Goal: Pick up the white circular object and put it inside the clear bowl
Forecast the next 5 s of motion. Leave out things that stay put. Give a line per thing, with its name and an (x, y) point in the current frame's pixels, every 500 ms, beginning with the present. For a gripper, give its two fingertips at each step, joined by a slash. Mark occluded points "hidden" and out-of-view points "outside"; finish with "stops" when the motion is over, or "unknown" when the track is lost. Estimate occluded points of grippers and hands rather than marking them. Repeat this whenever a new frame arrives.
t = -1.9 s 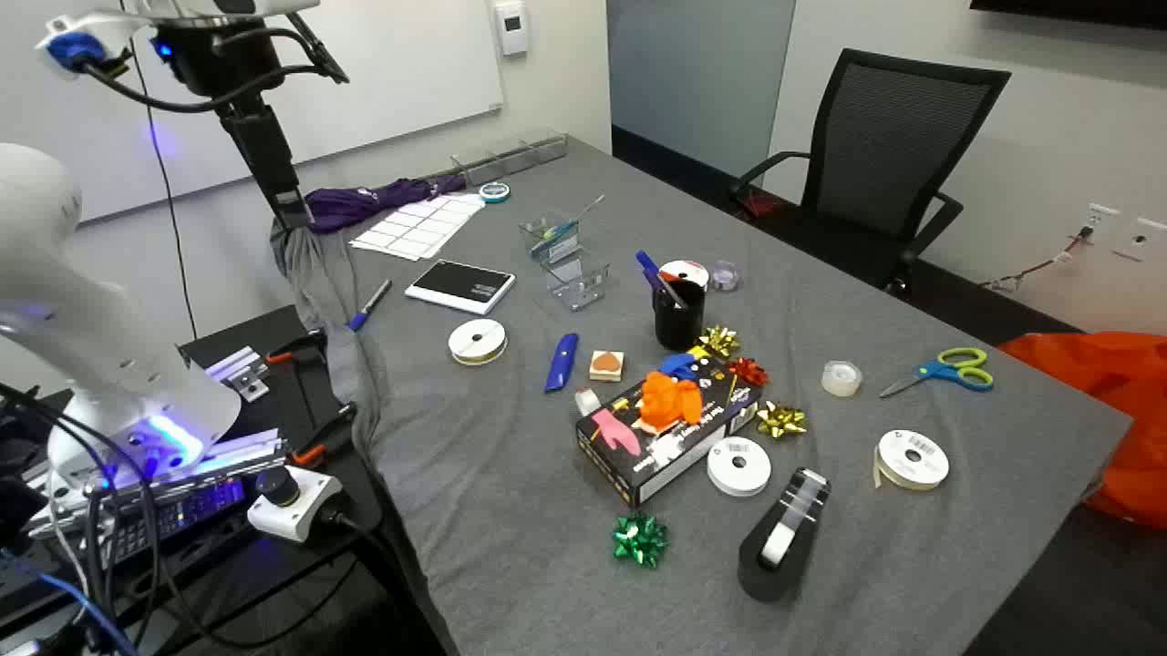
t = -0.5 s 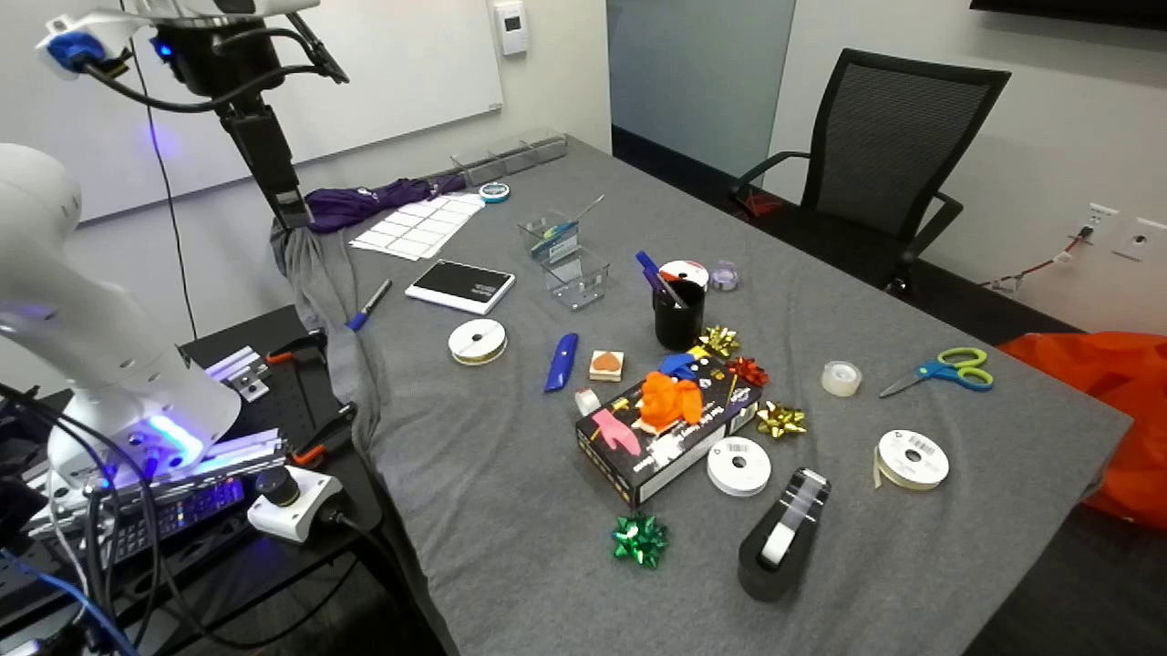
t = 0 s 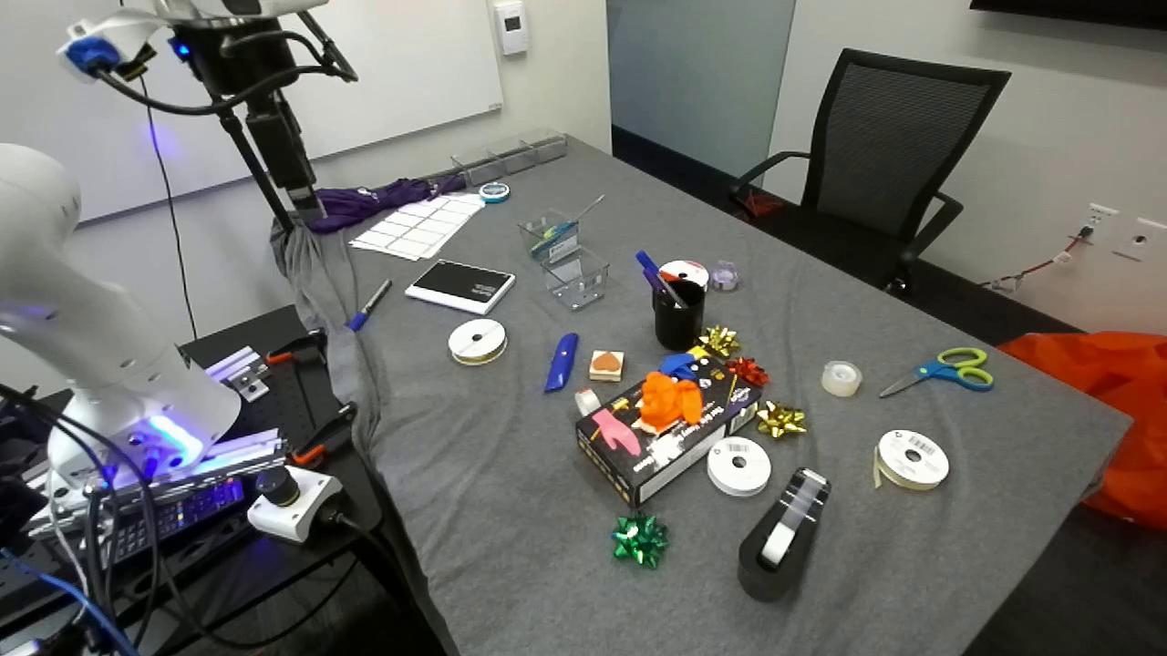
gripper: (314, 215)/(305, 185) (410, 207)/(417, 168) (439, 259)/(443, 222) (464, 288)/(458, 253) (465, 286)/(459, 251) (457, 318)/(442, 278) (460, 322)/(447, 278) (465, 357)/(460, 314) (474, 365)/(470, 325) (478, 373)/(473, 334) (482, 365)/(478, 340)

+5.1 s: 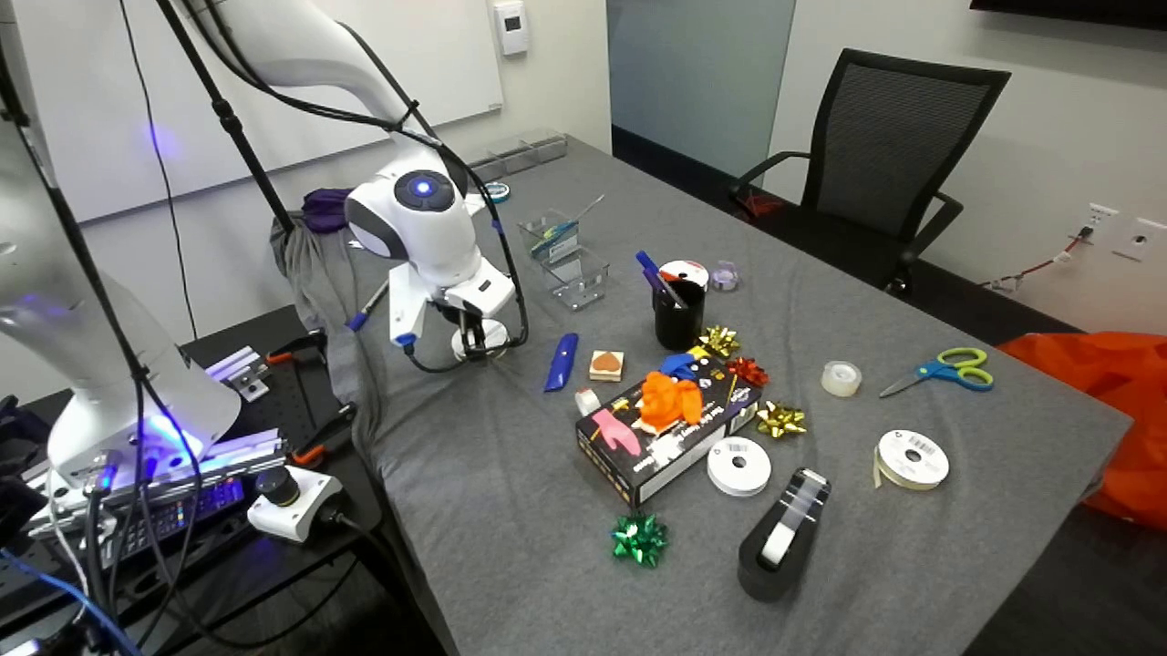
gripper: (482, 363)/(479, 341) (485, 357)/(483, 345) (483, 369)/(478, 339) (479, 370)/(472, 333) (479, 365)/(471, 329) (475, 355)/(467, 319) (473, 347)/(465, 310) (467, 328)/(459, 291) (470, 330)/(460, 292) (475, 339)/(461, 299) (468, 358)/(456, 319)

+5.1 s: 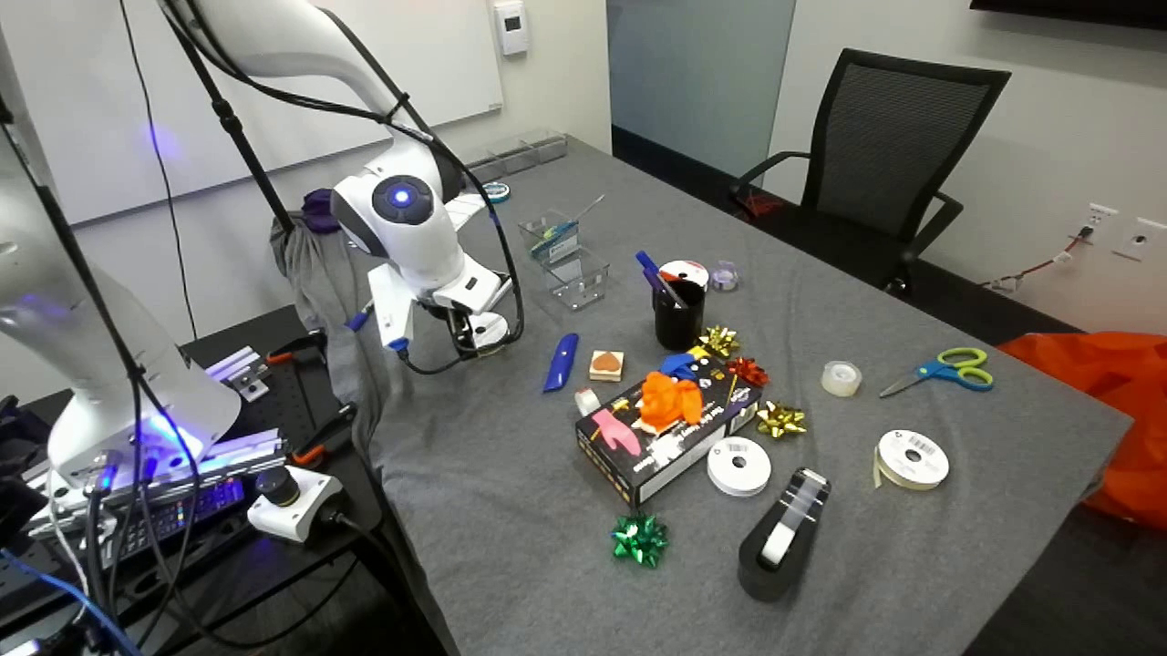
white spool of gold ribbon: (480, 333) (481, 332) (483, 328) (483, 326) (480, 326) (472, 299) (464, 271) (481, 252) (515, 238) (548, 223) (561, 244)
gripper: (471, 357)/(459, 318) (482, 353)/(471, 316) (487, 348)/(481, 330) (490, 340)/(488, 332) (484, 337)/(484, 335) (469, 319)/(468, 318) (461, 274)/(460, 273) (473, 232)/(473, 231) (503, 208)/(503, 207) (546, 211)/(546, 210) (562, 232)/(562, 231)

